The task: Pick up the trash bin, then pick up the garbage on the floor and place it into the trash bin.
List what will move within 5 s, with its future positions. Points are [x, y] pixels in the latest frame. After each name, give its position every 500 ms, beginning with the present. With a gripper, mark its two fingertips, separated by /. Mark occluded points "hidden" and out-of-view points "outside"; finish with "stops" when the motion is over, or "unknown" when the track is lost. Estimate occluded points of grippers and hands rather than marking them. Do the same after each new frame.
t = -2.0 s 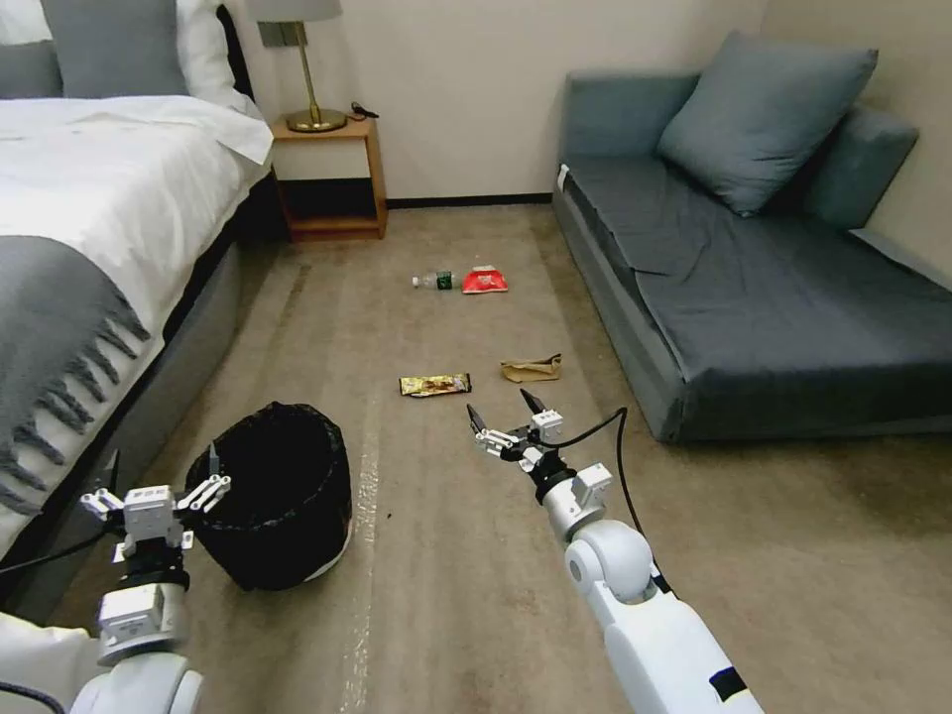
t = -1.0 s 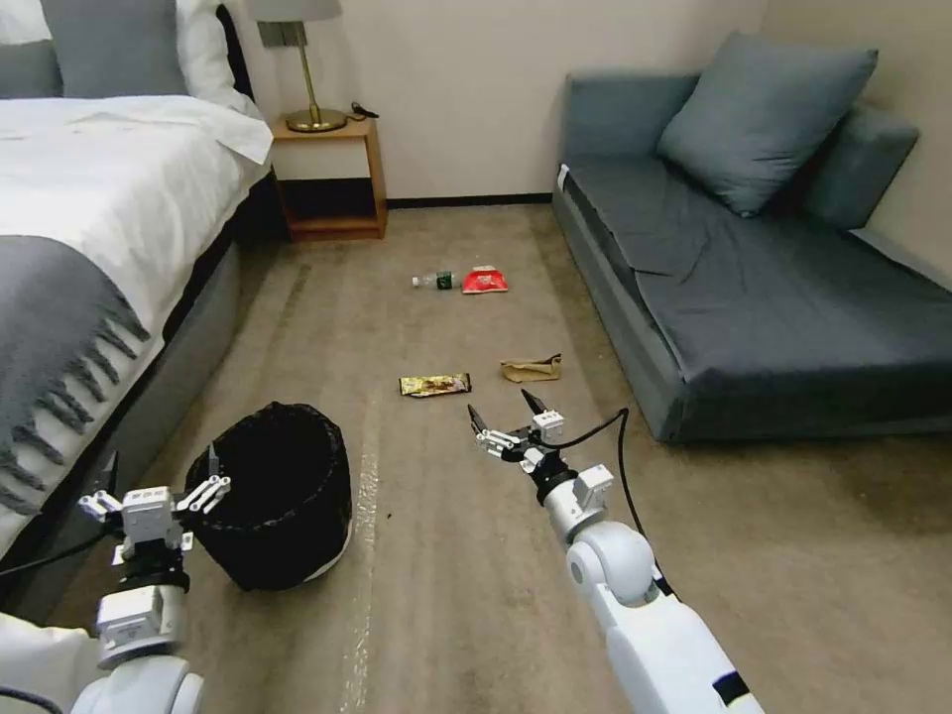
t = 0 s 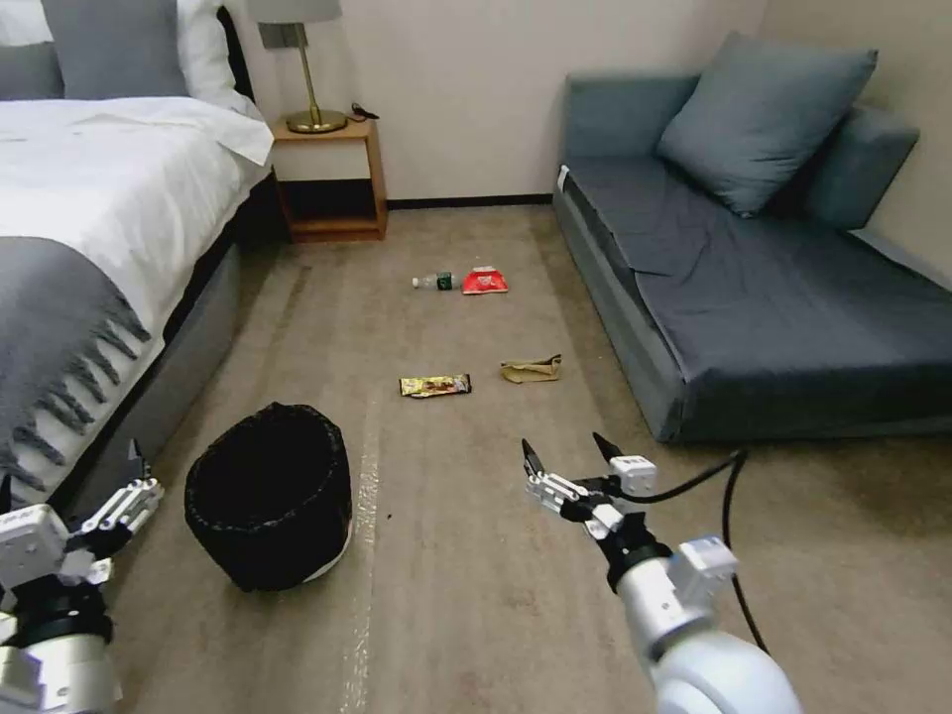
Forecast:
trash bin with black liner: [272, 495] [272, 495] [272, 495] [272, 495] [272, 495] [272, 495] [265, 501] [258, 509] [266, 511] [273, 511] [274, 505]
robot's left gripper: [13, 484]/[136, 445] [32, 481]/[143, 454] [56, 490]/[146, 460] [88, 484]/[165, 459] [135, 483]/[202, 465] [136, 484]/[204, 471] [165, 501]/[228, 486] [188, 505]/[231, 495] [208, 501]/[226, 497] [210, 500]/[226, 497] [206, 493]/[211, 491]
robot's right gripper: [595, 436]/[526, 442] [634, 423]/[562, 433] [632, 428]/[561, 437] [620, 440]/[553, 447] [635, 435]/[570, 443] [624, 433]/[561, 441] [634, 434]/[570, 442] [631, 434]/[568, 442] [622, 441]/[560, 449] stops

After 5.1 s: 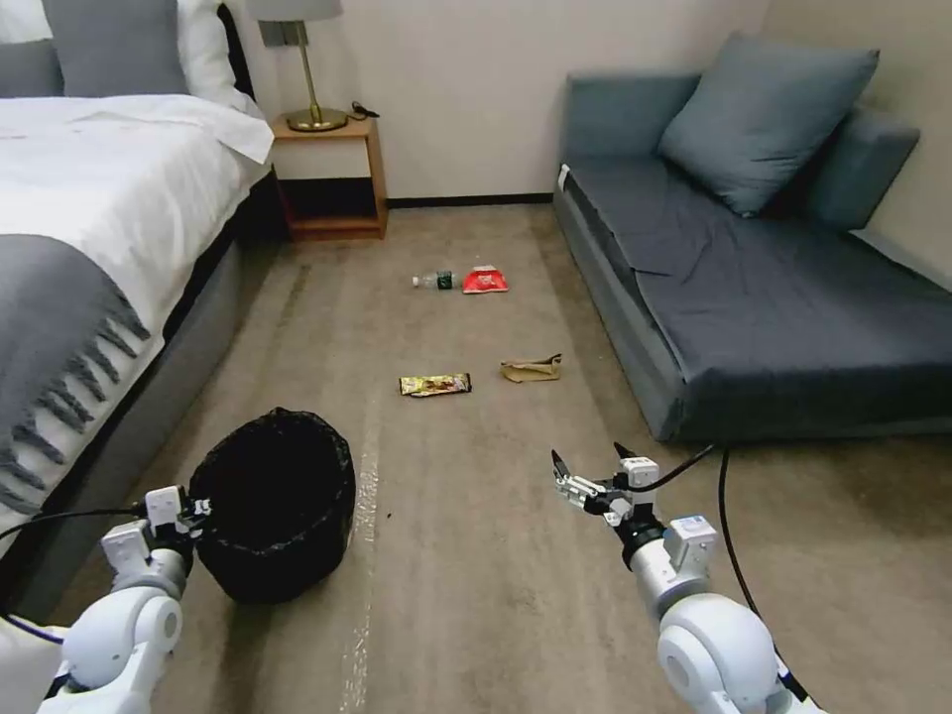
trash bin with black liner: [274, 504] [259, 496] [244, 488] [232, 482] [233, 482] [230, 484] [228, 486] [226, 488] [222, 489] stops
yellow snack wrapper: [434, 385] [434, 385] [434, 385] [434, 387] [434, 398] [432, 409] [430, 426] [428, 442] [427, 463] [424, 486] [421, 511]
brown paper bag: [531, 369] [531, 369] [531, 369] [531, 371] [533, 383] [533, 393] [535, 408] [537, 422] [540, 442] [543, 463] [546, 488]
robot's left gripper: [205, 491]/[210, 489] [172, 465]/[176, 464] [153, 456]/[158, 456] [156, 457]/[161, 456] [159, 456]/[164, 456] [156, 458]/[161, 457] [154, 460]/[159, 459] [151, 461]/[156, 460] [145, 463]/[150, 462] stops
robot's right gripper: [617, 446]/[555, 453] [617, 447]/[556, 452] [594, 444]/[535, 452] [595, 444]/[535, 452] [593, 446]/[534, 455] [588, 447]/[530, 456] [589, 445]/[530, 456] [586, 449]/[528, 460] [582, 452]/[524, 464] stops

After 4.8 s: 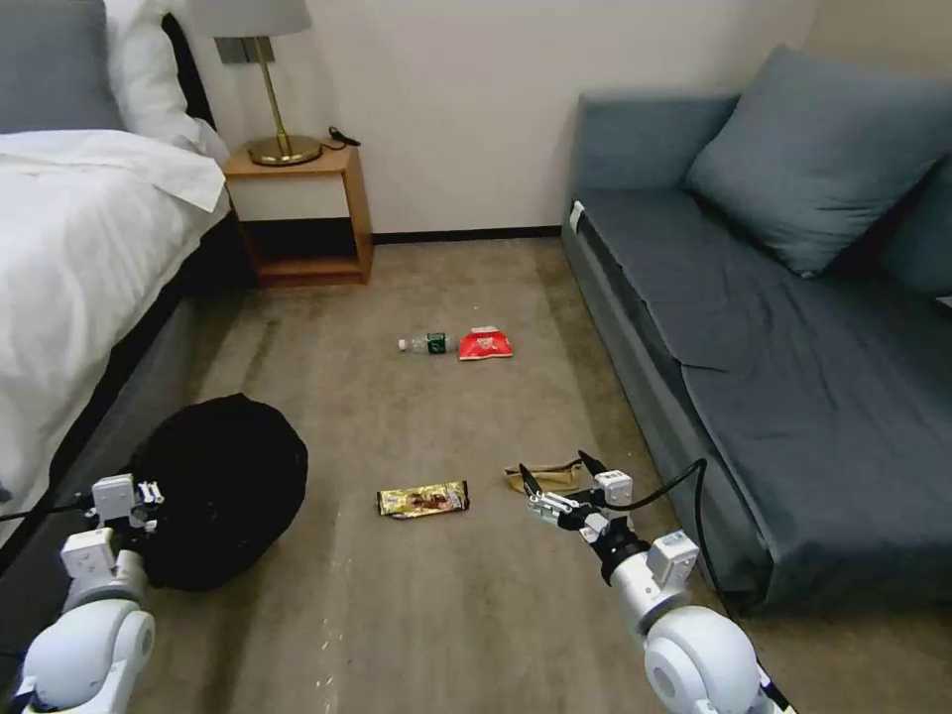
trash bin with black liner: [219, 491] [213, 492] [209, 489] [203, 486] [203, 487] [203, 490] [201, 497] [202, 504] stops
yellow snack wrapper: [422, 500] [419, 528] [418, 554] [417, 574] [416, 579] [416, 579] [416, 579] [416, 579] [416, 579] [412, 582] [405, 558]
brown paper bag: [544, 477] [547, 504] [550, 528] [553, 548] stops
robot's left gripper: [142, 465]/[147, 464] [137, 466]/[142, 465] [135, 465]/[140, 464] [129, 461]/[134, 460] [119, 458]/[124, 457] [118, 456]/[124, 455] [124, 471]/[129, 470] [125, 477]/[131, 477] stops
robot's right gripper: [582, 454]/[524, 467] [580, 456]/[522, 468] [577, 457]/[520, 471] [568, 440]/[512, 459] [515, 418]/[472, 451] [474, 427]/[447, 466] [438, 514]/[421, 564] [439, 531]/[423, 581] [447, 546]/[432, 598] [445, 560]/[437, 592] [441, 570]/[440, 574]

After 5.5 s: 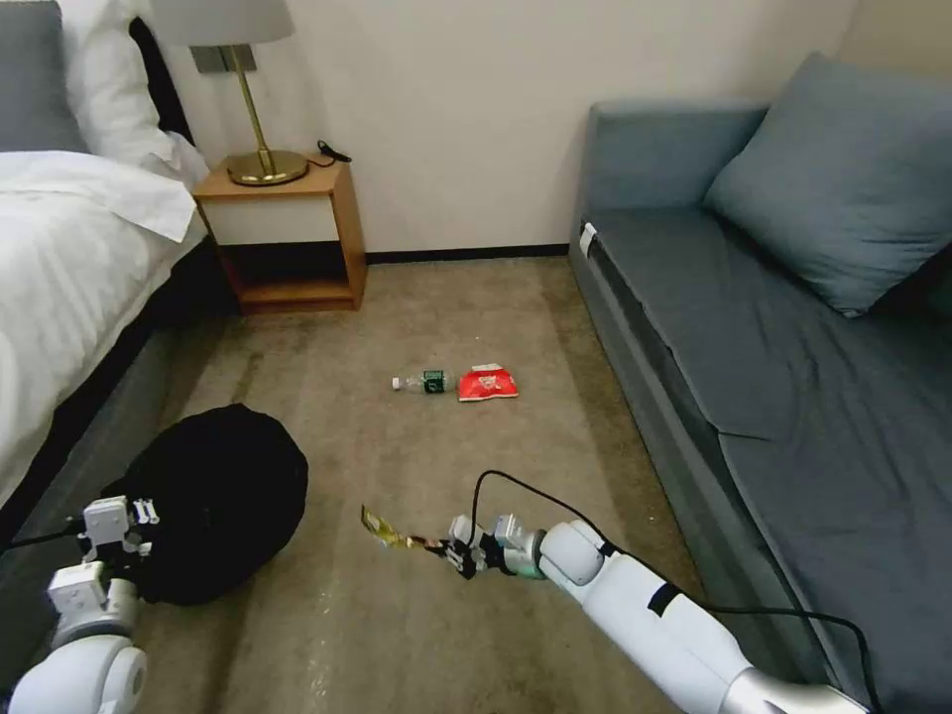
trash bin with black liner: [211, 503] [238, 500] [257, 488] [261, 482] [258, 482] [253, 486] stops
yellow snack wrapper: [399, 534] [317, 433] [248, 433] [244, 453] [242, 474] [242, 497] stops
brown paper bag: [553, 552] [553, 552] [553, 552] [553, 552] [553, 552] [553, 552] [553, 552] [550, 550] [549, 548] [547, 546] [513, 520]
robot's left gripper: [138, 479]/[143, 478] [170, 477]/[174, 476] [190, 469]/[194, 468] [190, 462]/[194, 461] [187, 461]/[191, 460] [180, 468]/[185, 467] [177, 472]/[181, 471] stops
robot's right gripper: [430, 550]/[430, 550] [340, 464]/[340, 464] [271, 464]/[271, 465] [274, 477]/[271, 479] [289, 477]/[263, 506] [338, 447]/[300, 494] [461, 469]/[440, 518] [537, 504]/[528, 554] [554, 517]/[546, 562] [542, 530]/[539, 550] [522, 521]/[522, 521]

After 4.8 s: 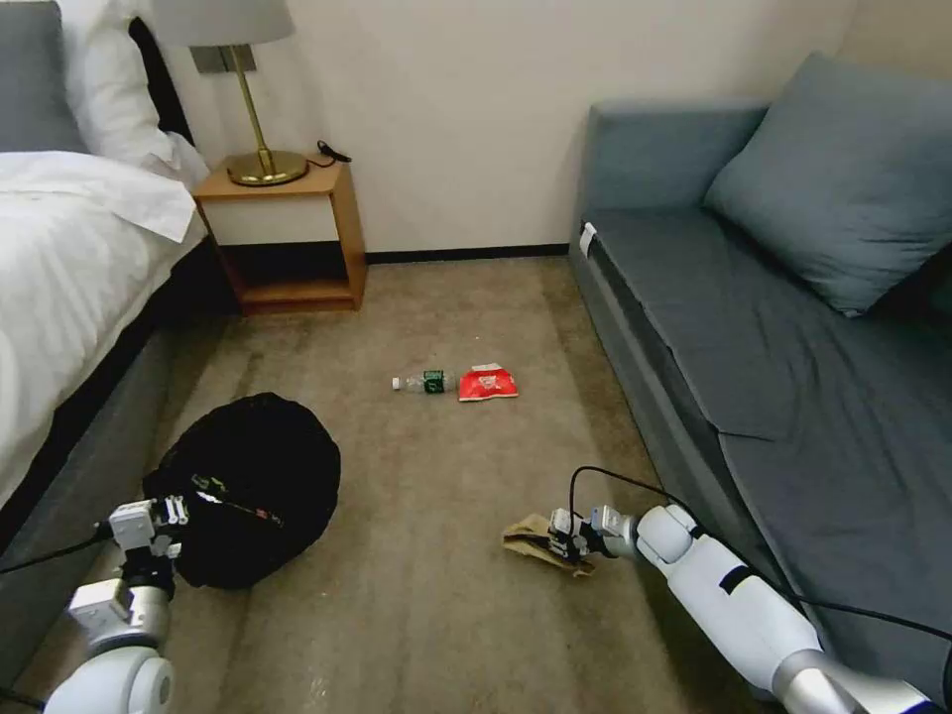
trash bin with black liner: [245, 491] [253, 490] [258, 492] [263, 494] [265, 493] [265, 491] [264, 494] [268, 505] [277, 522] [281, 521] [284, 522]
yellow snack wrapper: [236, 500] [243, 500] [249, 502] [254, 504] [256, 503] [256, 502] [255, 504] [259, 515] [266, 531] [270, 529] [276, 531]
brown paper bag: [546, 544] [464, 484] [357, 454] [283, 448] [265, 461] [262, 485] [260, 496] [275, 492] [302, 479] [308, 488] [314, 485]
robot's left gripper: [173, 472]/[177, 471] [178, 471]/[182, 470] [187, 474]/[192, 473] [197, 474]/[201, 473] [197, 475]/[201, 474] [196, 473]/[200, 472] [194, 476]/[198, 475] [198, 489]/[203, 488] [208, 500]/[212, 499] [209, 497]/[214, 497] [219, 500]/[223, 499]
robot's right gripper: [534, 534]/[533, 538] [467, 476]/[467, 476] [344, 434]/[344, 434] [261, 436]/[260, 436] [258, 441]/[258, 441] [275, 439]/[250, 464] [285, 431]/[238, 483] [289, 424]/[259, 487] [287, 412]/[277, 476] [278, 423]/[281, 487] [285, 412]/[290, 475]

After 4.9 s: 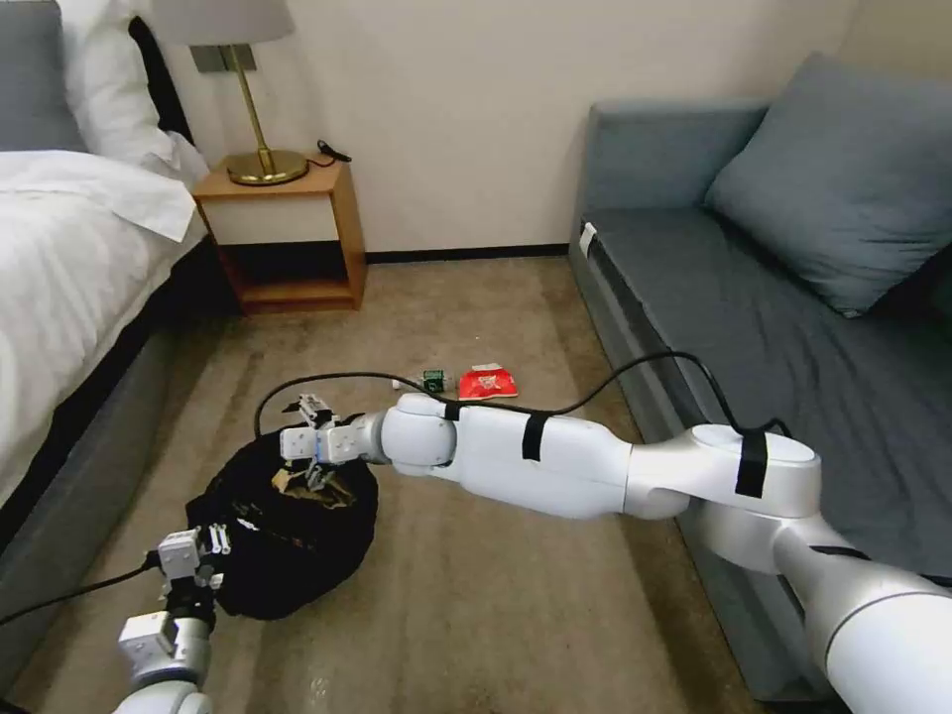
trash bin with black liner: [284, 522] [286, 524] [288, 520] [258, 507] [248, 506] [244, 511] stops
yellow snack wrapper: [275, 531] [277, 533] [278, 531] [245, 520] [234, 517] [229, 521] [224, 522] stops
brown paper bag: [312, 485] [320, 486] [294, 522] [256, 521] [247, 519] [242, 523] [239, 524] stops
robot's left gripper: [217, 499]/[221, 498] [219, 502]/[223, 501] [226, 497]/[230, 496] [179, 491]/[184, 490] [173, 490]/[178, 489] [171, 494]/[176, 492] [164, 495]/[169, 494] stops
robot's right gripper: [284, 413]/[289, 476] [293, 403]/[296, 467] [295, 417]/[268, 481] [366, 344]/[318, 382] [463, 379]/[417, 404] [478, 387]/[433, 409] [475, 385]/[430, 407] [473, 384]/[428, 406] [469, 386]/[424, 408] stops

